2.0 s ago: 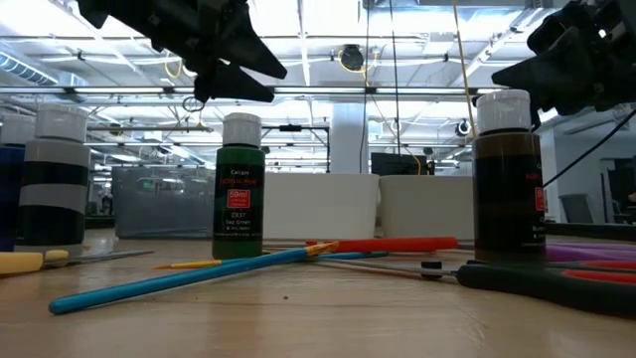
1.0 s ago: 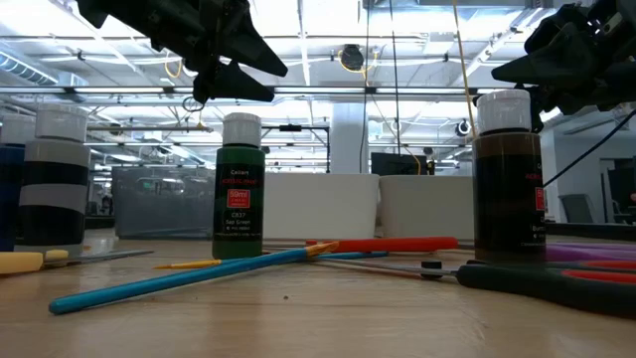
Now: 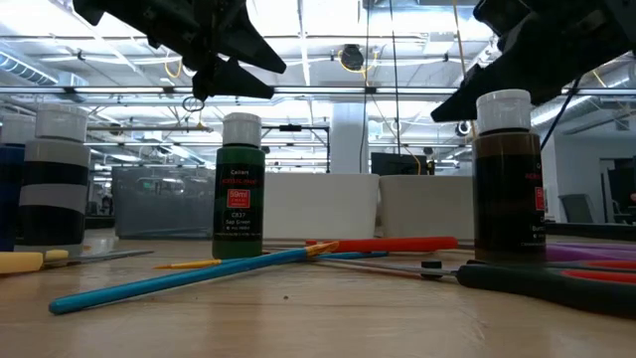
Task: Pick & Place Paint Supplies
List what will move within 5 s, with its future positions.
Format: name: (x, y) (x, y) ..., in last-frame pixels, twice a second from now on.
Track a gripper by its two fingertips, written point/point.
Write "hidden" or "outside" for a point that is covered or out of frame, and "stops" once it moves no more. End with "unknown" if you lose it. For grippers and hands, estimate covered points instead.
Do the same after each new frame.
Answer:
brown paint bottle: (509, 180) (509, 180) (509, 180) (509, 180) (509, 180) (509, 180) (493, 182) (466, 167) (417, 99) (403, 115) (394, 124)
robot's left gripper: (275, 94)/(287, 69) (276, 94)/(286, 68) (276, 94)/(286, 68) (275, 95)/(285, 70) (276, 94)/(286, 68) (276, 94)/(286, 68) (275, 93)/(286, 66) (275, 92)/(285, 65) (317, 73)/(327, 35) (382, 91)/(397, 65) (391, 92)/(402, 76)
robot's right gripper: (449, 115)/(433, 128) (447, 125)/(432, 136) (447, 125)/(432, 136) (510, 147)/(472, 154) (575, 183)/(490, 195) (582, 241)/(479, 246) (492, 246)/(440, 244) (486, 244)/(455, 243) (407, 138)/(398, 146) (392, 153)/(389, 158) (394, 155)/(390, 160)

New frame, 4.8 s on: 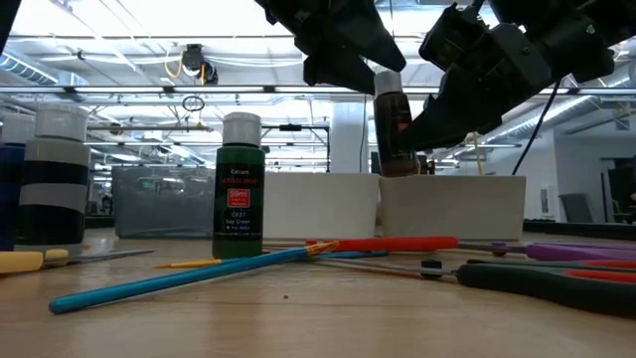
brown paint bottle: (395, 124) (394, 123) (389, 119) (369, 108) (348, 97) (342, 97) (341, 97) (341, 97) (341, 97) (340, 97) (327, 108)
robot's left gripper: (386, 93)/(402, 69) (394, 96)/(401, 85) (381, 66)/(389, 57) (355, 42)/(363, 34) (343, 65)/(352, 59) (341, 68)/(349, 62) (340, 69)/(349, 62) (340, 69)/(349, 63) (340, 69)/(349, 63) (340, 69)/(349, 63) (335, 73)/(344, 67)
robot's right gripper: (394, 155)/(390, 160) (394, 156)/(391, 161) (416, 141)/(407, 149) (459, 82)/(447, 100) (470, 95)/(457, 111) (478, 77)/(463, 96) stops

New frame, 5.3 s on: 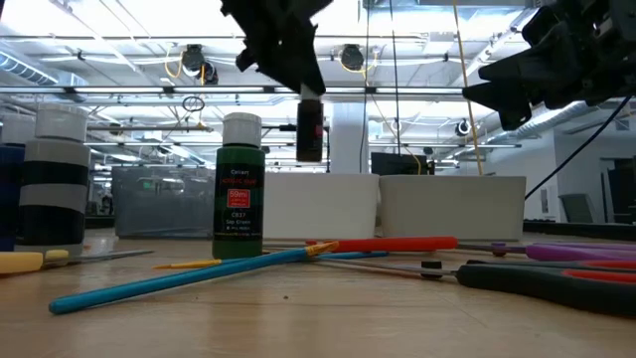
brown paint bottle: (310, 123) (290, 159) (270, 195) (269, 197) stops
robot's left gripper: (314, 97)/(323, 94) (282, 128)/(291, 126) (269, 166)/(278, 163) (268, 173)/(277, 172) (265, 181)/(277, 180) (263, 170)/(279, 167) (274, 122)/(289, 111) (306, 61)/(317, 35) (309, 55)/(319, 28) (310, 53)/(319, 25) (319, 13)/outside

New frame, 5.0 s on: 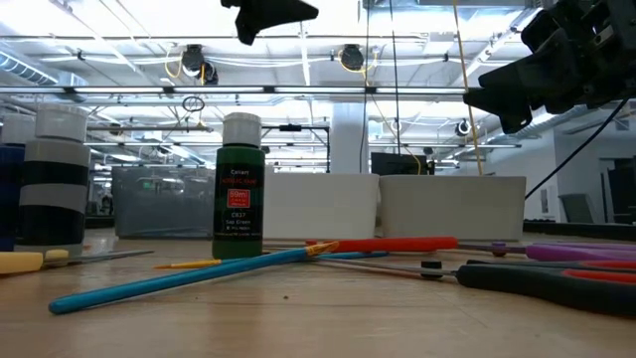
robot's left gripper: (319, 13)/outside (318, 16)/outside (307, 41)/(310, 15) (303, 39)/(304, 12) (303, 39)/(304, 12) (303, 40)/(304, 12) (299, 47)/(299, 21) stops

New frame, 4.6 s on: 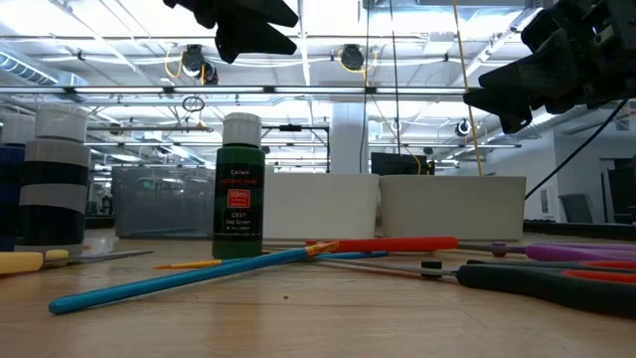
green paint bottle: (240, 189) (240, 189) (240, 189) (240, 189) (240, 189) (240, 189) (240, 189) (240, 189) (256, 120) (254, 137) (252, 154)
robot's left gripper: (297, 49)/(298, 23) (297, 50)/(298, 23) (297, 48)/(296, 19) outside (214, 38)/outside (255, 99)/(232, 79) (255, 121)/(229, 103) (265, 144)/(241, 135) (267, 82)/(263, 73) (249, 55)/(250, 48) (252, 118)/(255, 114)

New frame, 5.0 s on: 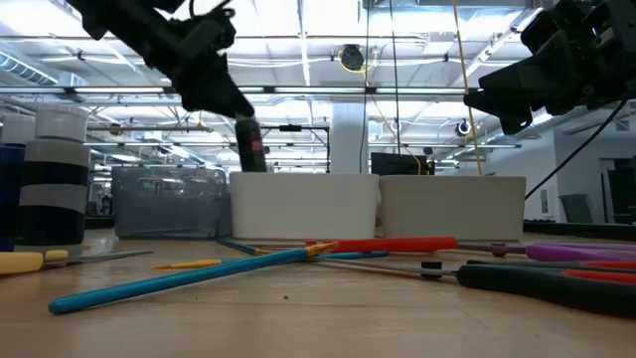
green paint bottle: (252, 154) (254, 197) (257, 198) (258, 198) (258, 198) (258, 198) (258, 198) hidden hidden hidden (258, 198)
thick blue paintbrush: (189, 277) (189, 277) (189, 277) (189, 277) (189, 277) (189, 277) (190, 277) (192, 277) (195, 277) (181, 271) (167, 264)
robot's left gripper: (252, 118)/(255, 114) (259, 162)/(263, 160) (261, 170)/(267, 168) (259, 122)/(268, 109) (252, 36)/outside (274, 104)/(257, 43) (313, 182)/(329, 165) (317, 239)/(333, 236) (319, 246)/(334, 245) (325, 247)/(326, 247) (349, 222)/(349, 222)

